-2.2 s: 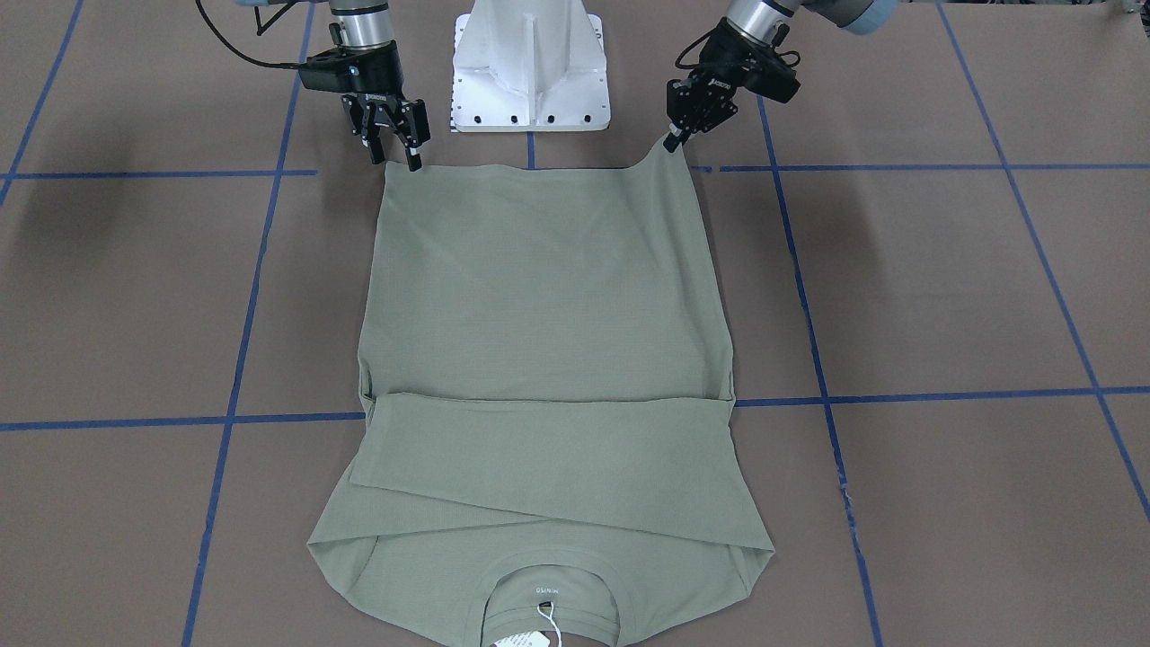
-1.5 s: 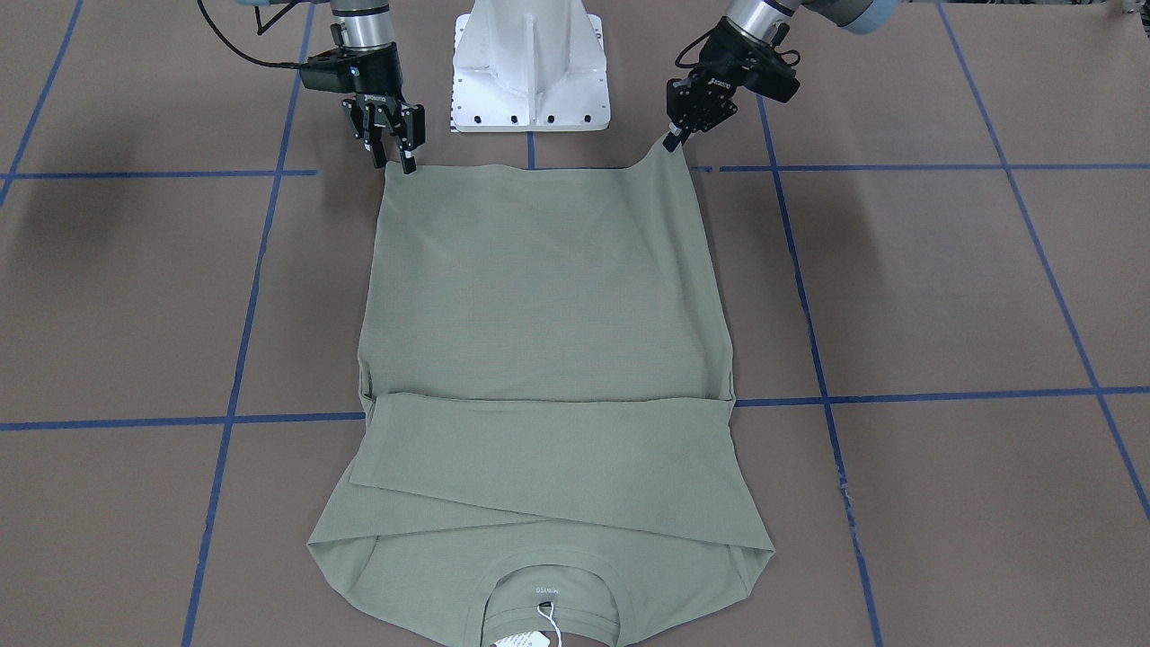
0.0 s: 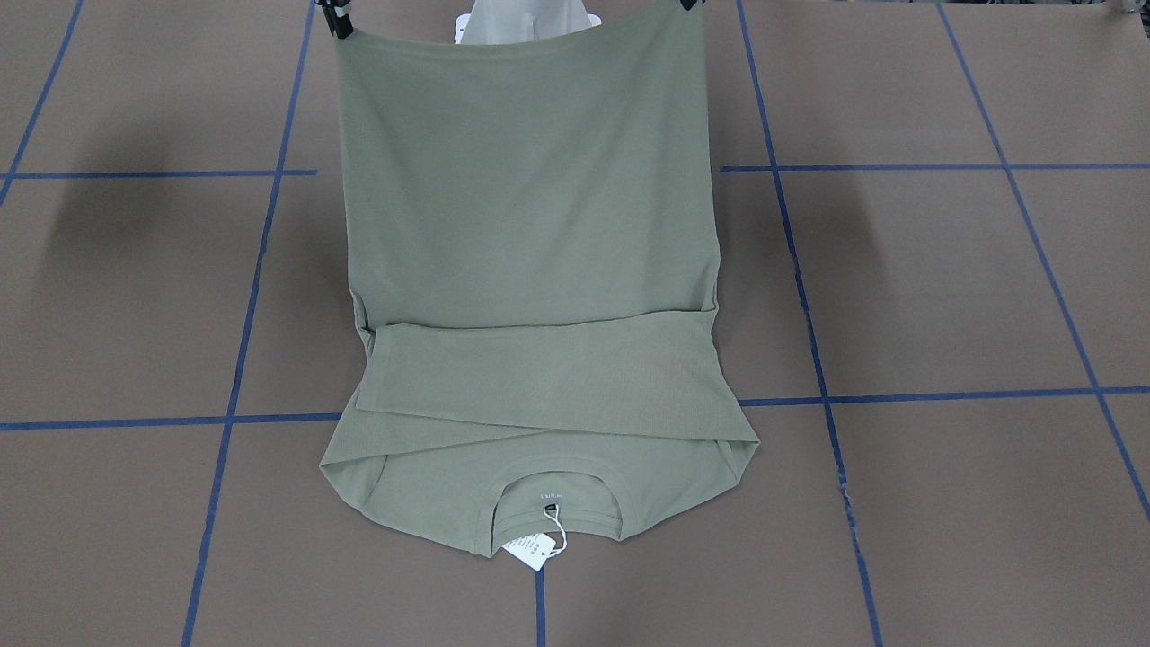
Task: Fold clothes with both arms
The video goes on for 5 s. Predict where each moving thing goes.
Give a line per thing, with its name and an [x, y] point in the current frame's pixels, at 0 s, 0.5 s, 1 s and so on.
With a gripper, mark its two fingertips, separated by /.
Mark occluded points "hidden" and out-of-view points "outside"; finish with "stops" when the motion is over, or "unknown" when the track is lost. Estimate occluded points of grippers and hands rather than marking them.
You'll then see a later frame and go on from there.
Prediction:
olive green T-shirt: [535, 288] [537, 342] [538, 382] [539, 393] [541, 403] stops
robot's left gripper: [688, 10]/[685, 9] [672, 147]/[669, 146] [701, 266]/[698, 266] [715, 367]/[712, 367] [731, 449]/[727, 449] [748, 469]/[745, 469] [754, 466]/[730, 464] [767, 404]/[697, 389] [747, 320]/[693, 310] [719, 294]/[685, 290] [721, 295]/[687, 293]
robot's right gripper: [347, 37]/[345, 37] [361, 115]/[359, 115] [349, 259]/[347, 258] [341, 383]/[338, 382] [335, 458]/[333, 457] [322, 472]/[320, 471] [355, 469]/[331, 462] [362, 447]/[288, 439] [360, 436]/[283, 431] stops

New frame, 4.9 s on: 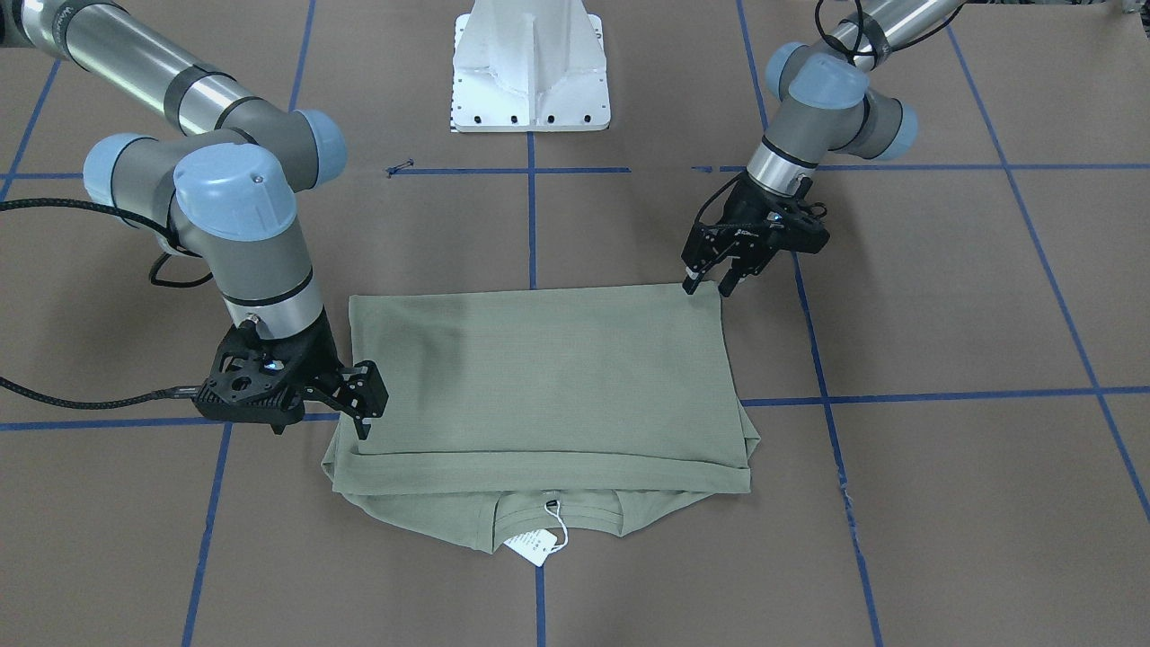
olive green T-shirt: [543, 406] [543, 406] [543, 406] [543, 406] [595, 428] [647, 451] [690, 469] [703, 474] stops
robot's left gripper: [720, 295]/[687, 292] [721, 296]/[687, 293] [706, 296]/[694, 295] [702, 294]/[701, 294] [775, 313]/[774, 313] [879, 454]/[877, 454] [941, 574]/[939, 574] [952, 530]/[889, 514] [928, 469]/[857, 450] [913, 462]/[844, 444] [909, 461]/[841, 443]
robot's right gripper: [363, 435]/[286, 430] [363, 434]/[286, 430] [362, 434]/[285, 430] [362, 434]/[285, 429] [364, 432]/[287, 428] [370, 428]/[295, 424] [390, 414]/[316, 411] [448, 398]/[385, 386] [521, 396]/[478, 375] [530, 388]/[489, 369] [532, 389]/[496, 373]

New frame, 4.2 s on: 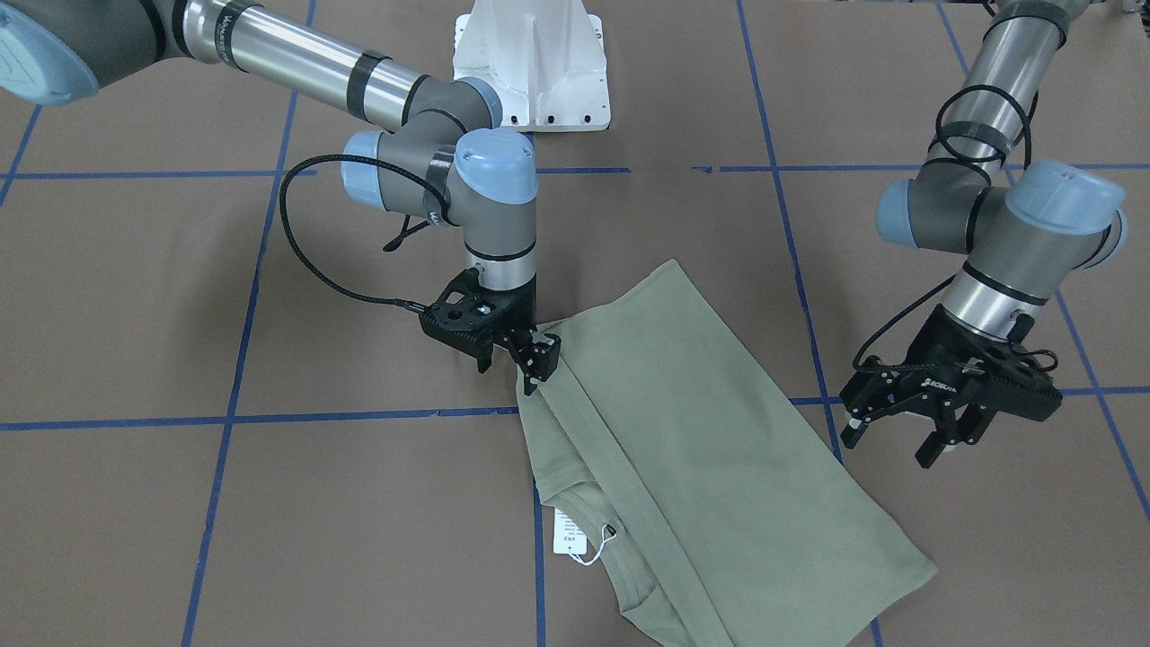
olive green T-shirt: [704, 474] [704, 474] [704, 474] [704, 474] [703, 473] [702, 472] [689, 461] [644, 422] [599, 383] [577, 365] [577, 365]
robot's left gripper: [917, 464]/[847, 445] [911, 462]/[842, 443] [909, 461]/[840, 442] [907, 460]/[838, 441] [907, 460]/[838, 441] [906, 459]/[837, 440] [903, 457]/[835, 438] [899, 456]/[831, 437] [896, 455]/[828, 436] [890, 453]/[822, 433] [885, 451]/[818, 430]
robot's right gripper: [529, 391]/[487, 371] [530, 388]/[491, 370] [532, 389]/[499, 375] [532, 389]/[504, 377] [535, 391]/[510, 381] [524, 387]/[522, 386] [501, 343]/[500, 343] [462, 228]/[461, 228] [469, 192]/[457, 190] [486, 220]/[430, 215] [518, 277]/[459, 273]

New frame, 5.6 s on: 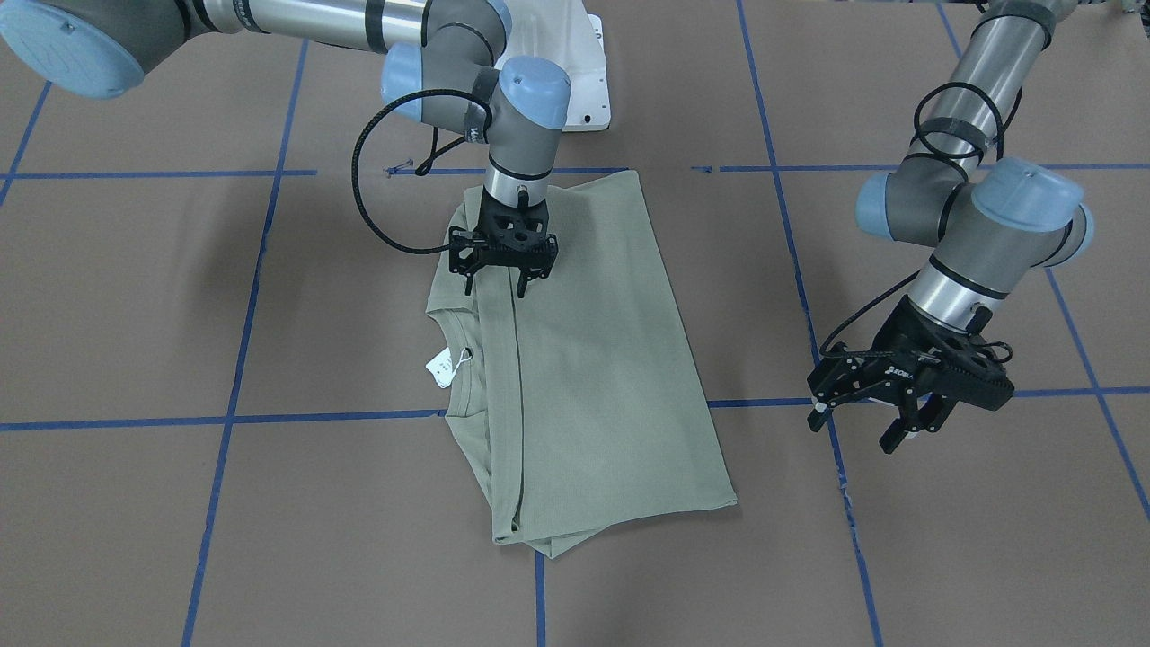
robot's right gripper: [516, 297]/[471, 297] [503, 302]/[484, 302] [492, 303]/[491, 303] [446, 306]/[445, 306] [429, 299]/[409, 300] [485, 268]/[427, 270] [486, 236]/[428, 231] [472, 231]/[414, 223] [436, 232]/[377, 222] [444, 216]/[384, 209] [492, 213]/[444, 211]

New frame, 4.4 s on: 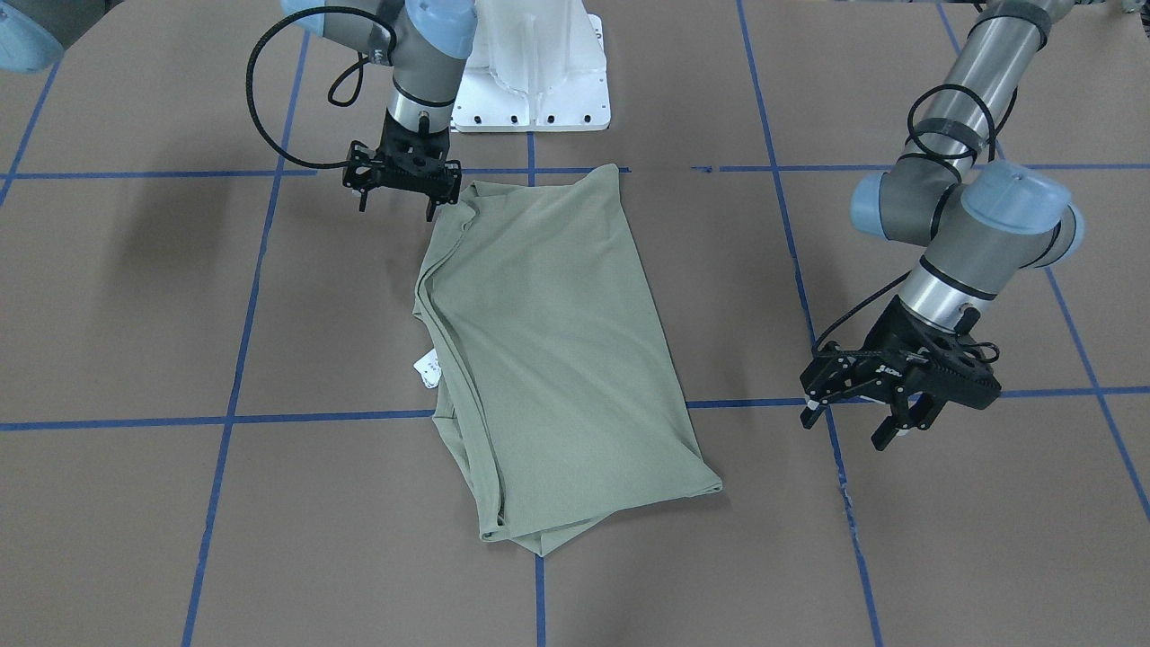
robot's left gripper: [872, 446]/[806, 425] [865, 443]/[800, 423] [862, 442]/[797, 422] [861, 442]/[797, 422] [861, 441]/[796, 422] [861, 442]/[797, 422] [860, 441]/[796, 421] [859, 441]/[795, 421] [858, 440]/[794, 420] stops
robot's right gripper: [428, 218]/[368, 210] [488, 215]/[435, 212] [487, 209]/[453, 209] [468, 213]/[456, 214] [440, 211]/[438, 211] [415, 205]/[412, 205] [429, 199]/[393, 196] [455, 213]/[392, 212] [481, 309]/[413, 308] [481, 371]/[416, 371] [464, 371]/[400, 371]

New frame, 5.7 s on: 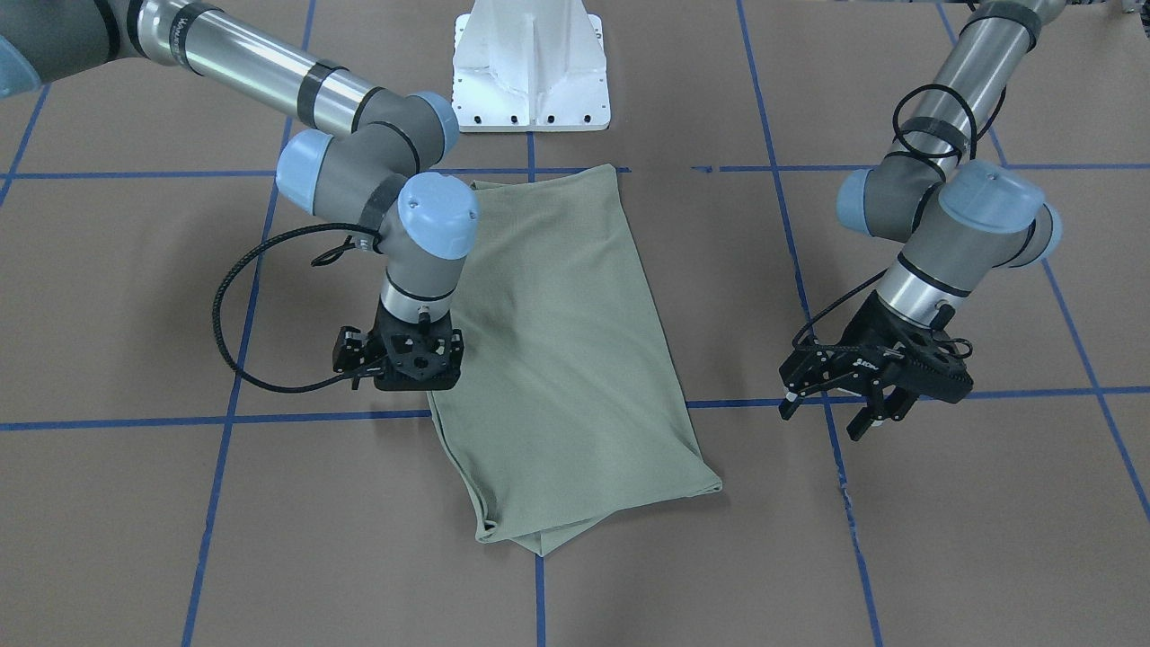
robot's left gripper: [847, 436]/[783, 416] [836, 430]/[773, 410] [753, 351]/[698, 331] [691, 242]/[647, 226] [651, 201]/[614, 195] [629, 186]/[596, 187] [612, 178]/[581, 180] [602, 183]/[588, 184] stops
robot's right gripper: [410, 390]/[342, 391] [381, 411]/[308, 415] [418, 369]/[351, 378] [424, 262]/[371, 265] [426, 207]/[383, 212] [428, 204]/[385, 210] [429, 203]/[387, 210] [429, 207]/[386, 213] [438, 213]/[406, 213] [468, 207]/[436, 202] [466, 210]/[433, 203]

